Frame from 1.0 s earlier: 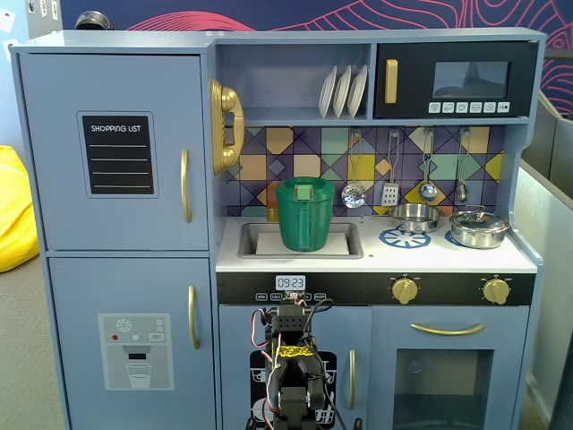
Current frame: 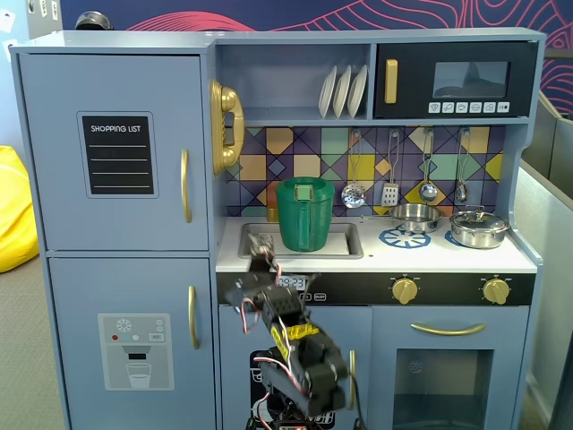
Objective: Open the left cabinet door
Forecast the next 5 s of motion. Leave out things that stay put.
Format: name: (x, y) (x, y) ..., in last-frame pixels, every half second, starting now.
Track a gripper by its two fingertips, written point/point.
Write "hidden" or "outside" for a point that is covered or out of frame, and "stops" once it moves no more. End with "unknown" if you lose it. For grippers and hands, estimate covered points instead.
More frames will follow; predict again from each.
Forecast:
blue cabinet door with shopping list: (118, 151) (118, 151) (118, 151) (113, 156) (111, 158) (104, 161) (83, 169) (61, 176) stops
gripper: (249, 301)/(243, 302) (206, 208)/(195, 210) (186, 183)/(174, 186) (146, 190)/(138, 196) (209, 200)/(201, 203) (221, 198)/(213, 200) (151, 209)/(145, 213) (254, 239)/(251, 239) (301, 349)/(300, 349) (304, 386)/(304, 385) (302, 385)/(301, 385)

